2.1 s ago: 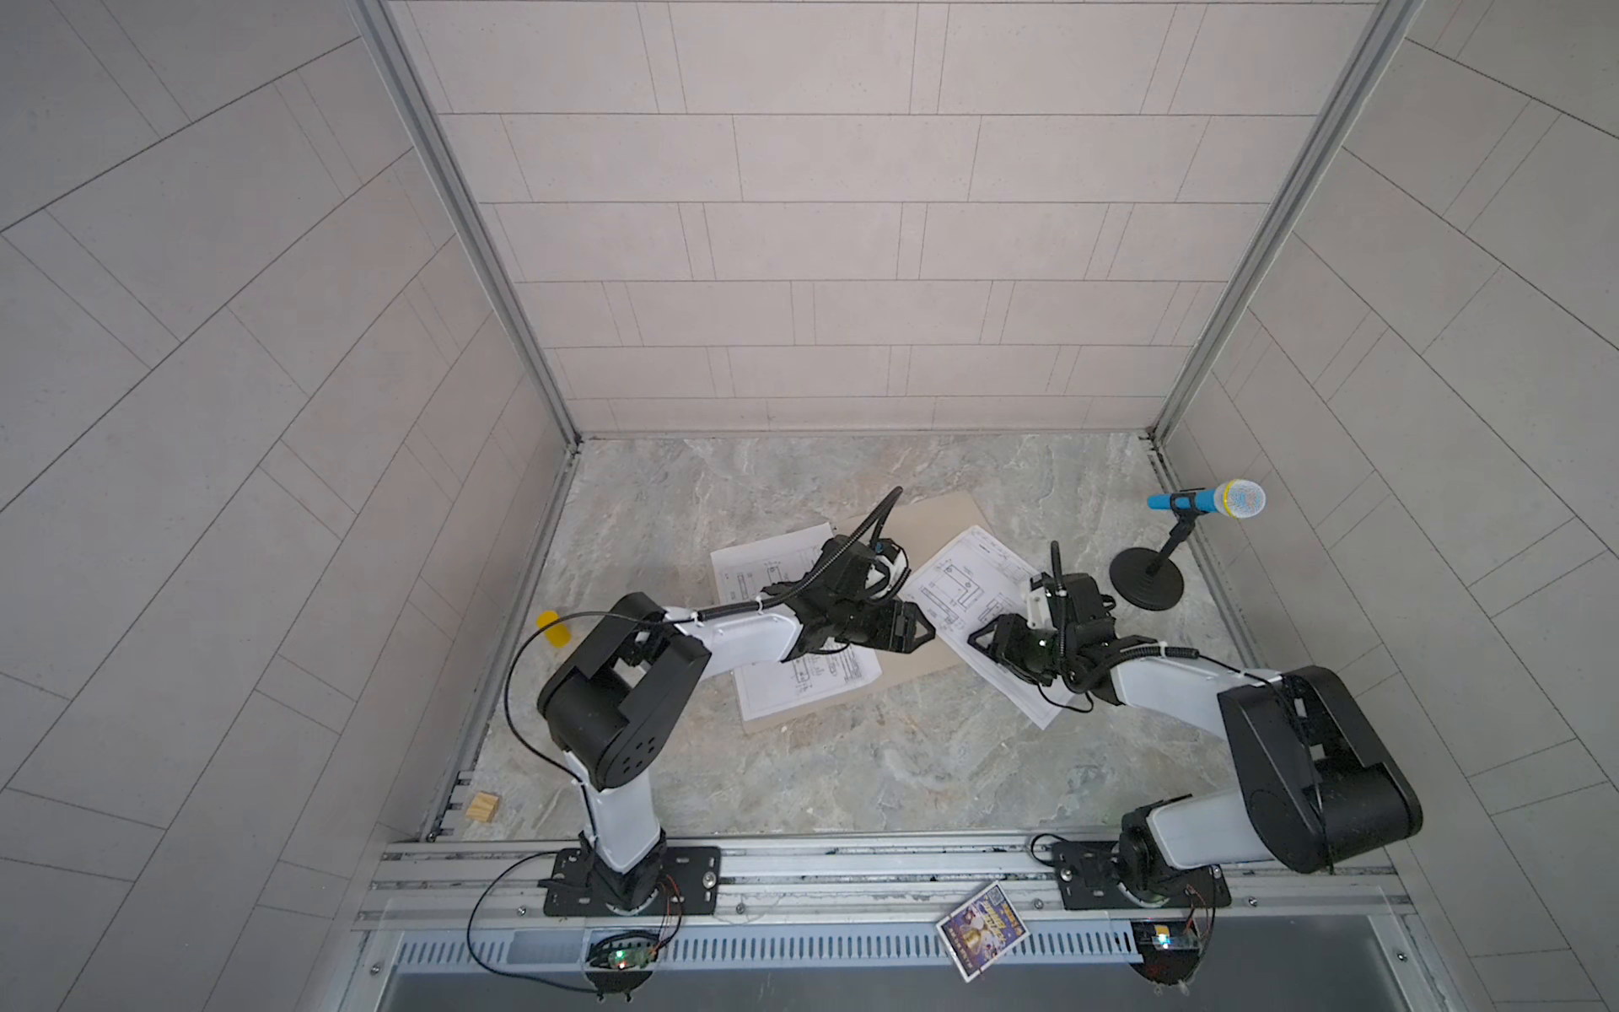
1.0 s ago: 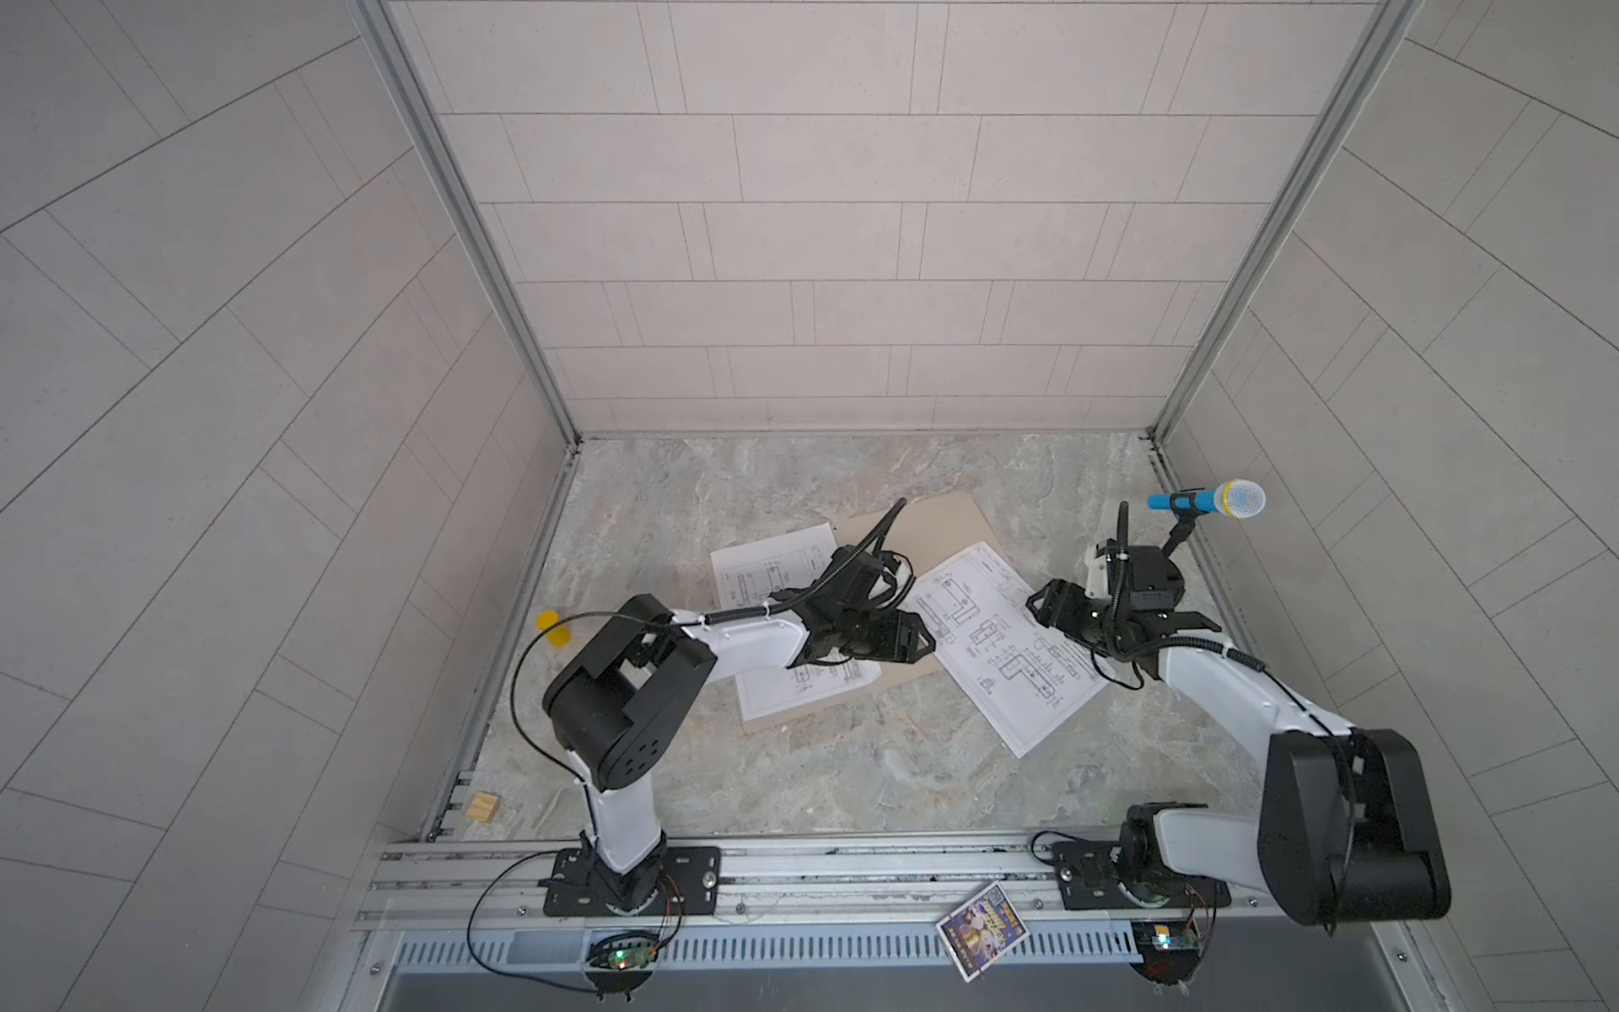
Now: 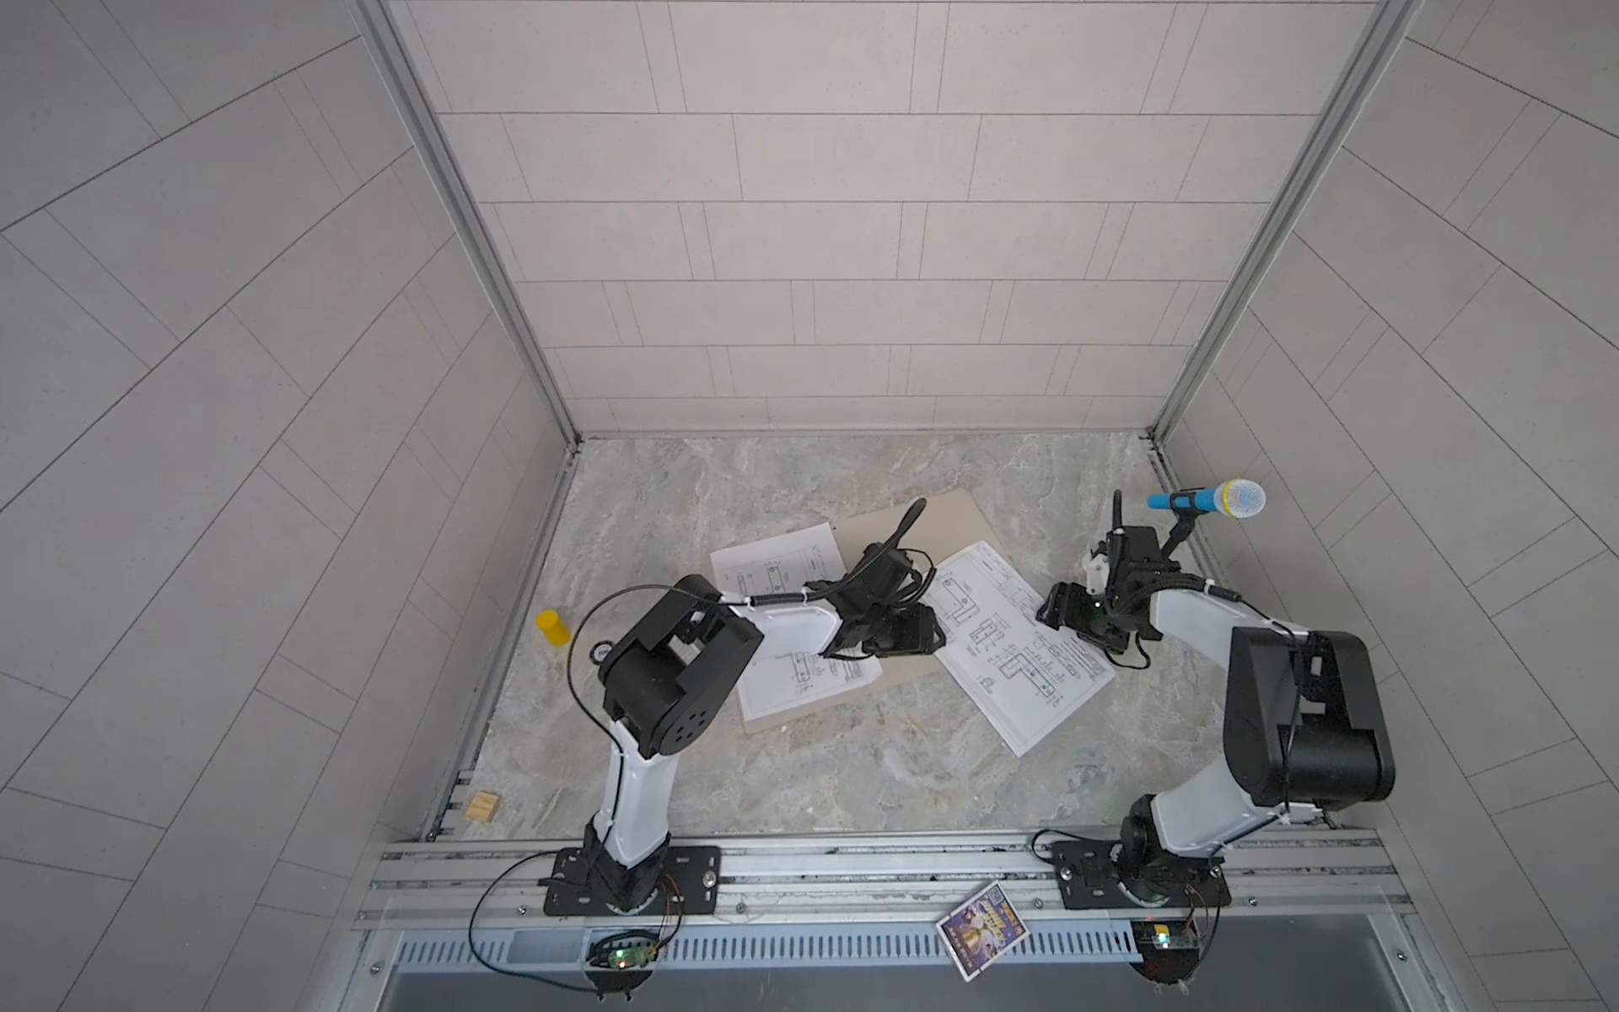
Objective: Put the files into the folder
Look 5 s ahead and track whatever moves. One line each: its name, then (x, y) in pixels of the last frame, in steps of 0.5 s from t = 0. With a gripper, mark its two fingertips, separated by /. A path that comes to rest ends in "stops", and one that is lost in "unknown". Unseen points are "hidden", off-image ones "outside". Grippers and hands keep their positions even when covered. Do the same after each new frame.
white sheet with technical drawings: (1007, 643) (1009, 643) (1018, 638) (1010, 610) (982, 580) (965, 580) (949, 571) stops
left gripper: (946, 635)/(934, 653) (948, 629)/(936, 644) (953, 616)/(942, 631) (949, 582)/(939, 598) (930, 551)/(921, 567) (919, 553)/(910, 568) (913, 548)/(902, 563) (909, 562)/(892, 575) (915, 574)/(890, 589) (919, 565)/(888, 583) (907, 541)/(873, 562)
right gripper: (1035, 615)/(1052, 630) (1037, 621)/(1055, 634) (1039, 624)/(1056, 636) (1033, 613)/(1050, 628) (993, 599)/(1012, 618) (955, 599)/(974, 615) (937, 592)/(955, 608) stops

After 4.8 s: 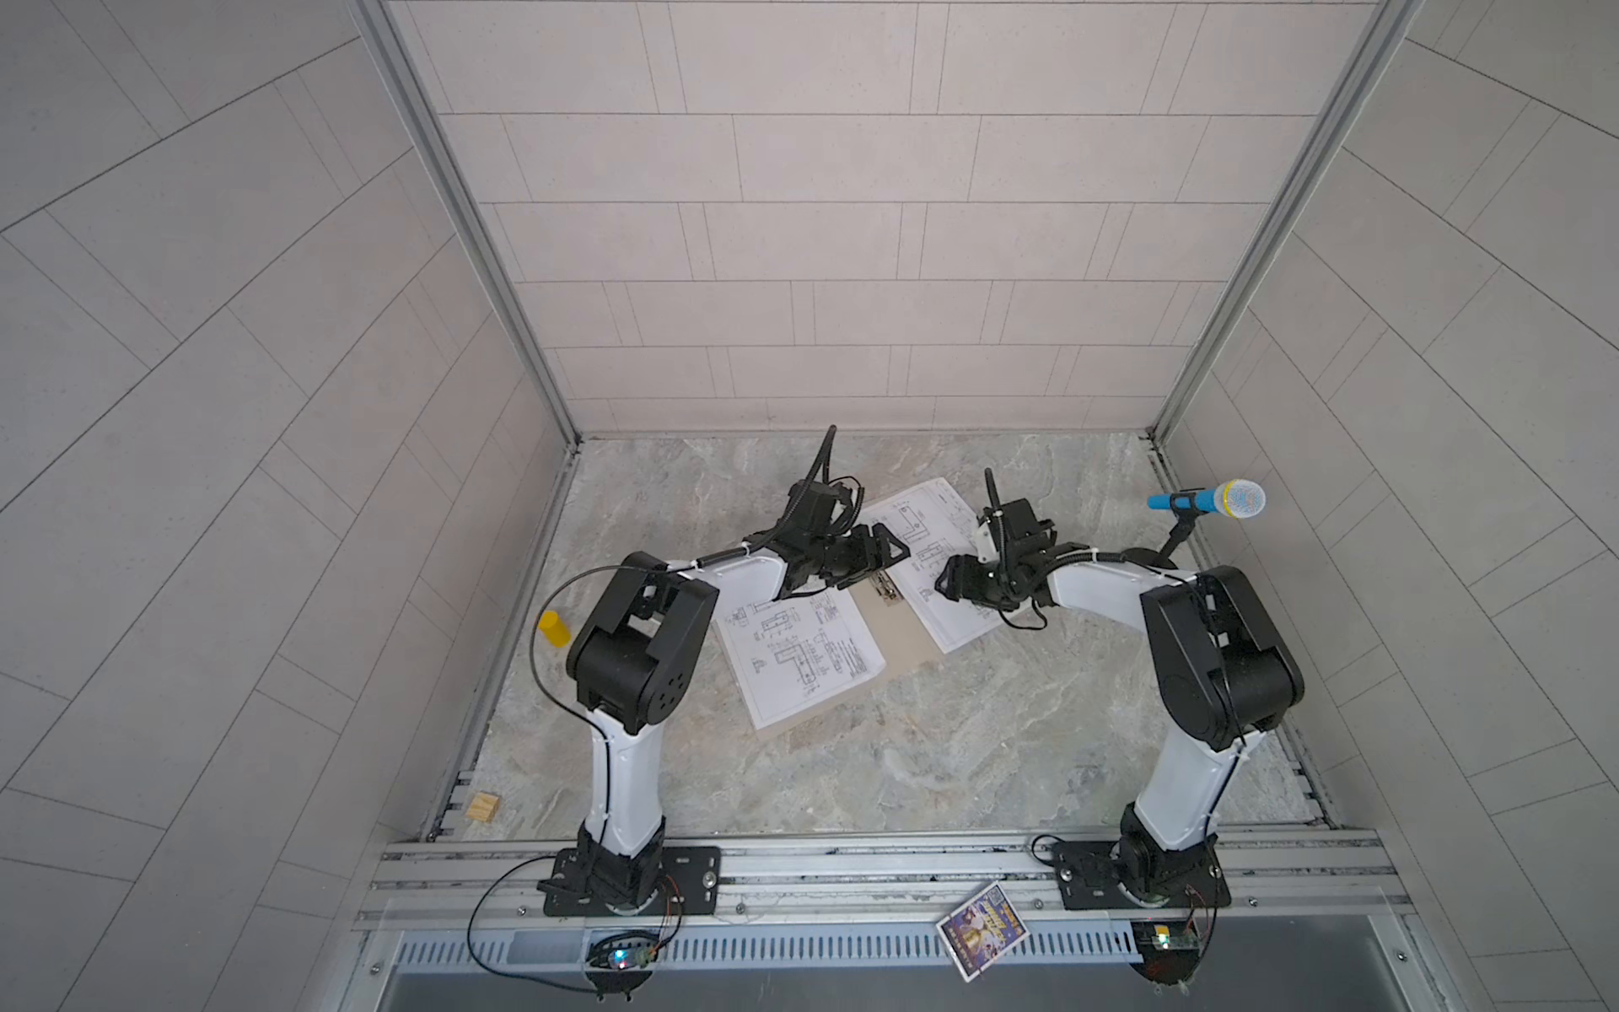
tan folder with metal clip: (865, 602) (859, 601) (850, 599) (844, 597) stops
white sheet with technical drawings: (789, 630) (785, 637) (774, 628) (768, 625) stops
left gripper: (911, 552)/(880, 569) (901, 535)/(863, 558) (889, 530)/(848, 556) (886, 529)/(845, 554) (887, 529)/(845, 554) (887, 529)/(845, 554) (887, 529)/(845, 554) (883, 526)/(841, 553) (878, 521)/(835, 550) (866, 528)/(824, 558) (850, 546)/(809, 576)
right gripper: (936, 584)/(954, 602) (930, 587)/(948, 605) (932, 589)/(950, 607) (948, 580)/(966, 596) (945, 565)/(965, 579) (942, 551)/(964, 562) (939, 543)/(963, 553) (940, 540)/(964, 552) (951, 555)/(977, 566) (957, 572)/(985, 582) (953, 577)/(983, 587)

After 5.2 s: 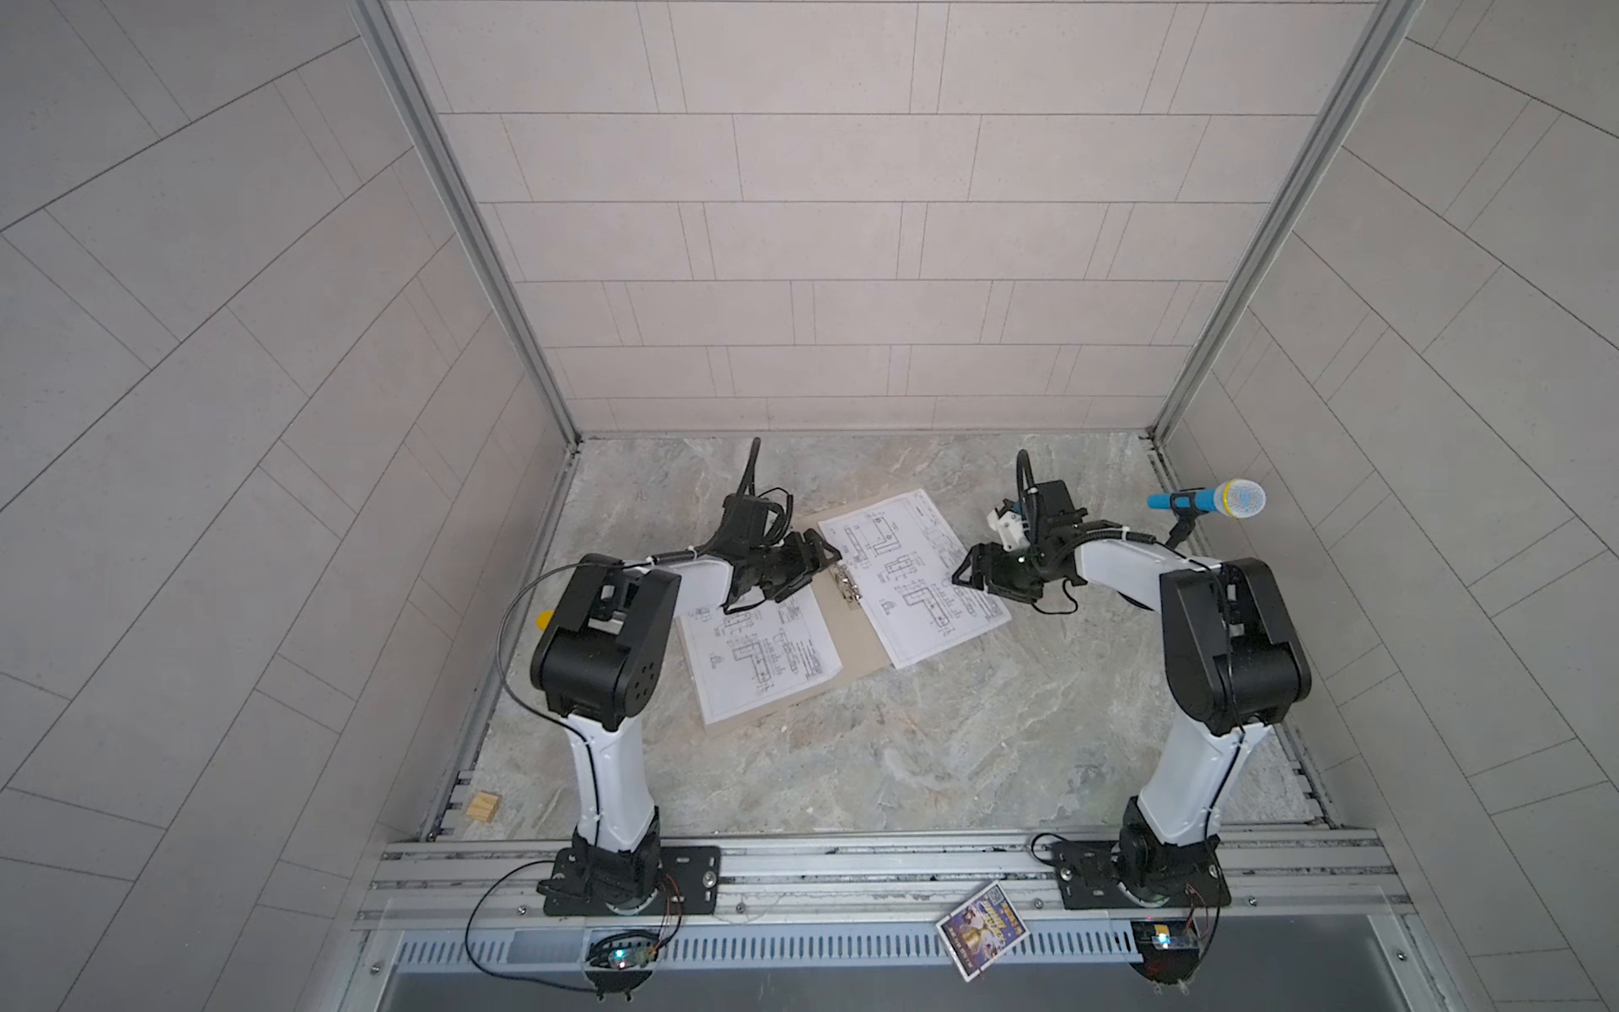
tan folder with metal clip: (832, 600) (832, 600) (832, 600) (832, 600) (836, 620) (839, 639) stops
white sheet with technical drawings: (913, 577) (913, 577) (913, 577) (913, 577) (924, 608) (930, 637) stops
left gripper: (842, 554)/(802, 584) (829, 505)/(786, 532) (816, 486)/(778, 509) (845, 492)/(809, 510) (872, 513)/(836, 527) (889, 531)/(852, 544) (874, 554)/(834, 572) (862, 581)/(820, 606) (874, 610)/(833, 640) (886, 618)/(845, 652) (894, 606)/(852, 642)
right gripper: (951, 579)/(981, 589) (954, 584)/(984, 597) (961, 578)/(988, 590) (963, 577)/(991, 589) (973, 591)/(1001, 604) (981, 617)/(1009, 632) (983, 634)/(1012, 651) (981, 642)/(1012, 659) (981, 646)/(1012, 663) (984, 652)/(1014, 670) (984, 663)/(1016, 681)

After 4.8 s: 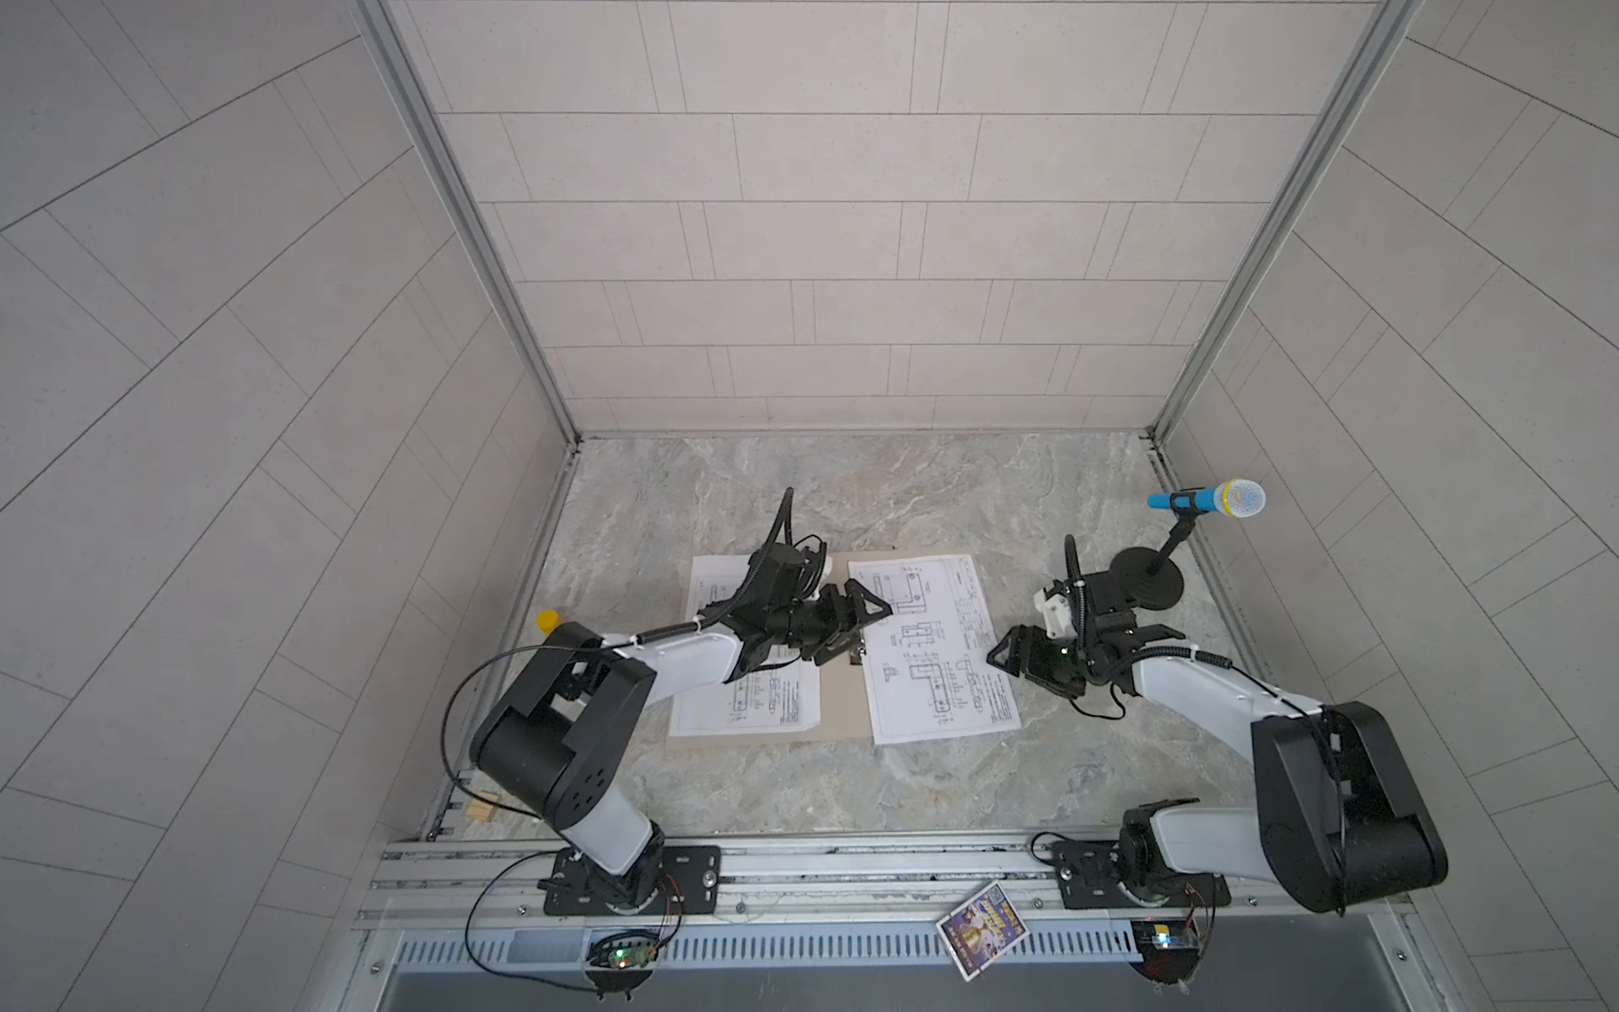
left gripper: (893, 610)/(850, 645) (895, 602)/(855, 638) (895, 598)/(855, 635) (893, 597)/(855, 632) (890, 595)/(853, 631) (885, 591)/(850, 627) (884, 587)/(848, 624) stops
right gripper: (987, 658)/(1017, 676) (981, 668)/(1014, 688) (975, 668)/(1008, 690) (973, 665)/(1006, 687) (961, 681)/(992, 706) (926, 723)/(954, 752) (911, 745)/(939, 771) (895, 763)/(923, 785) (880, 759)/(906, 778) (872, 759)/(894, 775) (863, 756)/(884, 771)

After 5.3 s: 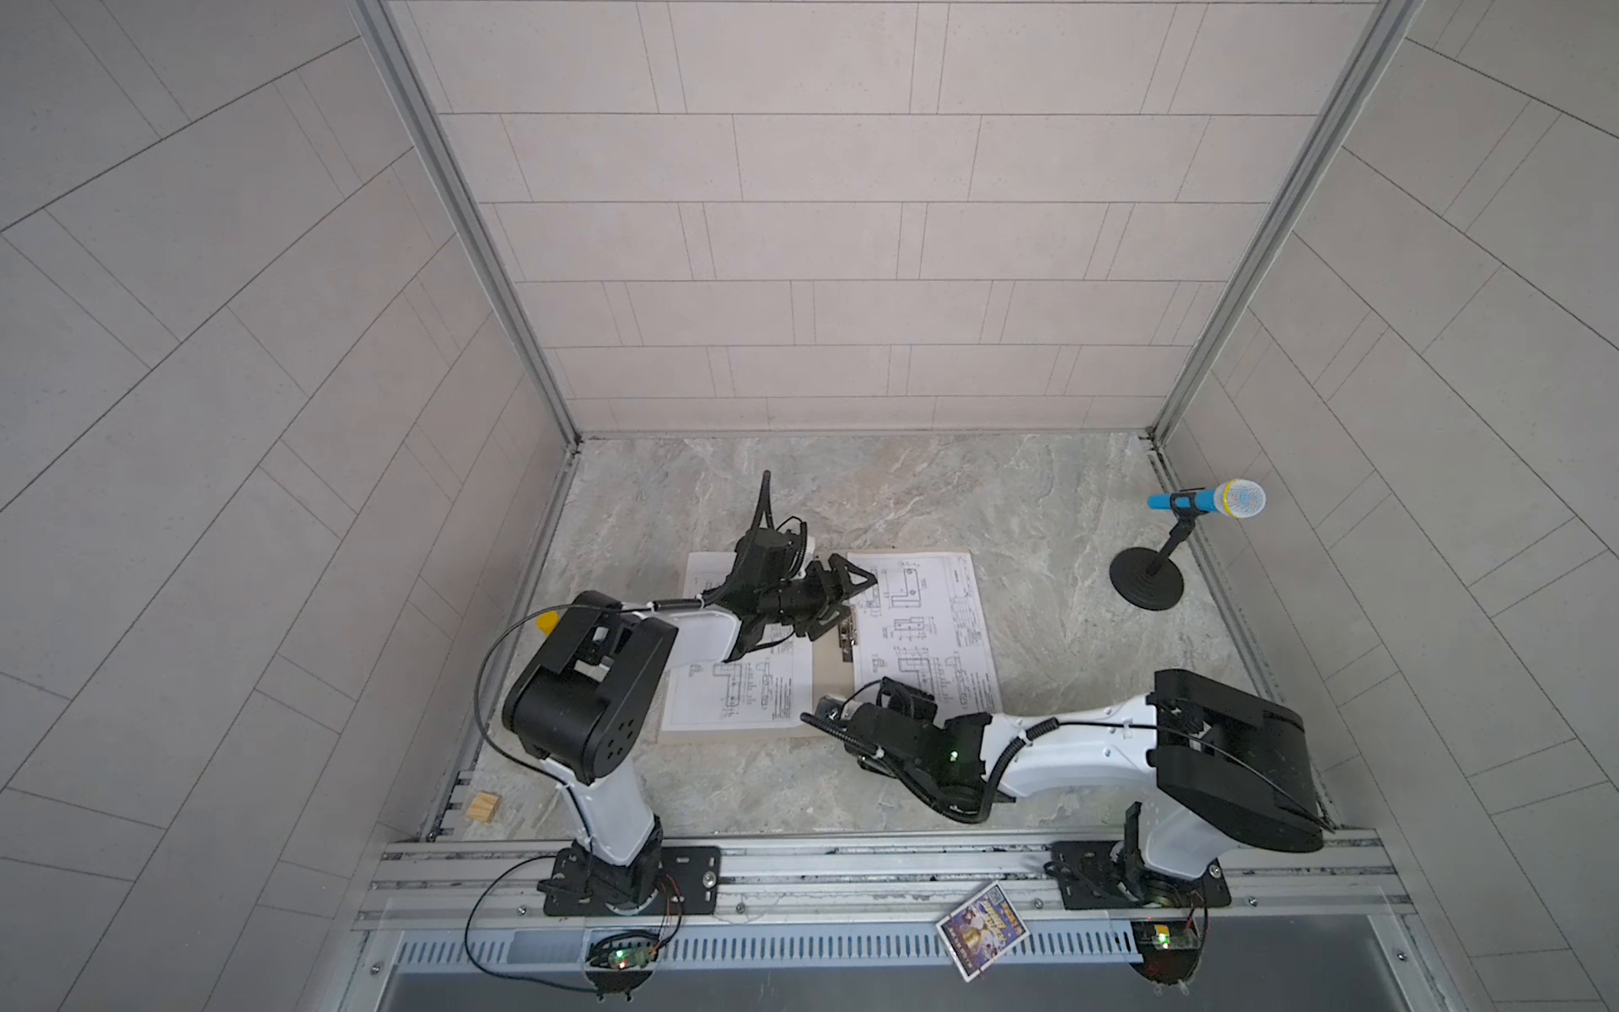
tan folder with metal clip: (830, 643) (830, 640) (830, 640) (830, 640) (830, 640) (830, 640) (830, 640) (830, 640) (832, 639) (845, 636) (861, 632)
left gripper: (878, 579)/(842, 615) (875, 579)/(842, 615) (875, 579)/(842, 615) (870, 577)/(840, 612) (843, 577)/(818, 606) (829, 585)/(808, 607) (837, 607)/(823, 619) (838, 605)/(825, 615) (842, 604)/(829, 614) (853, 603)/(840, 613) (866, 600)/(853, 610)
right gripper: (860, 754)/(880, 769) (860, 751)/(880, 767) (870, 731)/(893, 751) (903, 655)/(926, 698) (870, 641)/(894, 675) (843, 629)/(867, 654) (839, 624)/(860, 646) (849, 634)/(870, 652) (862, 639)/(882, 657) (884, 636)/(904, 656) (897, 631)/(916, 650)

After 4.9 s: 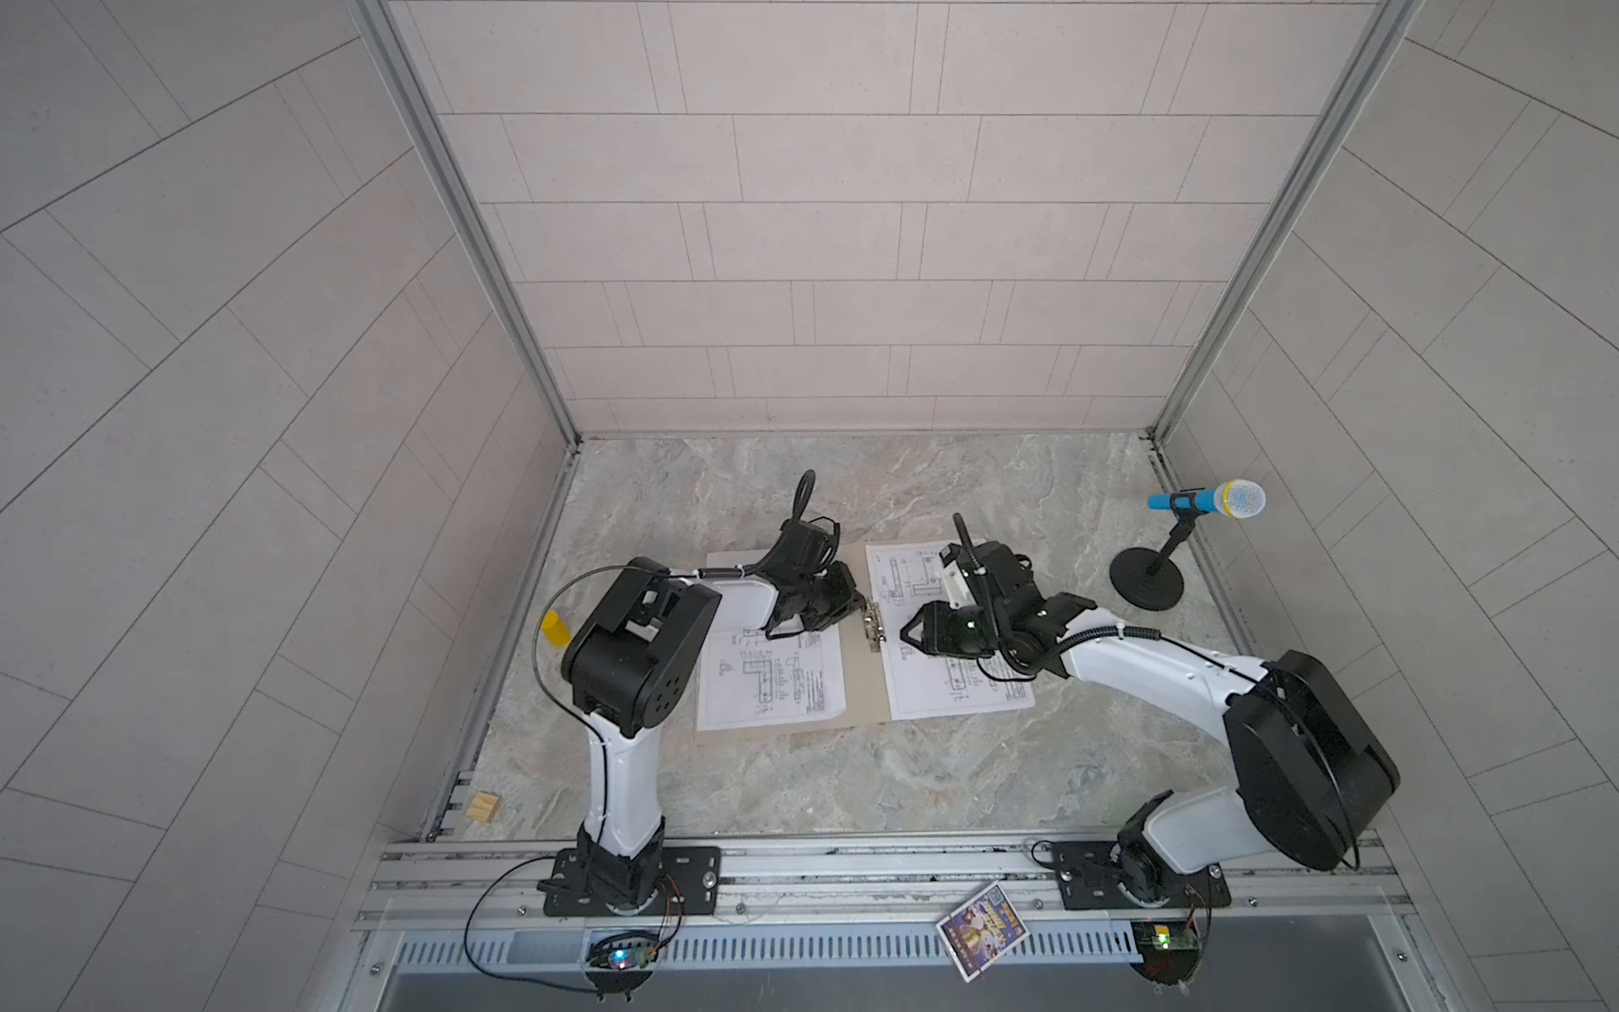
right gripper: (901, 632)/(921, 653) (883, 625)/(898, 638) (870, 617)/(885, 630) (867, 617)/(883, 630) (864, 617)/(880, 630) (863, 615)/(878, 628) (864, 615)/(879, 627) (868, 621)/(882, 632) (871, 627)/(884, 638) stops

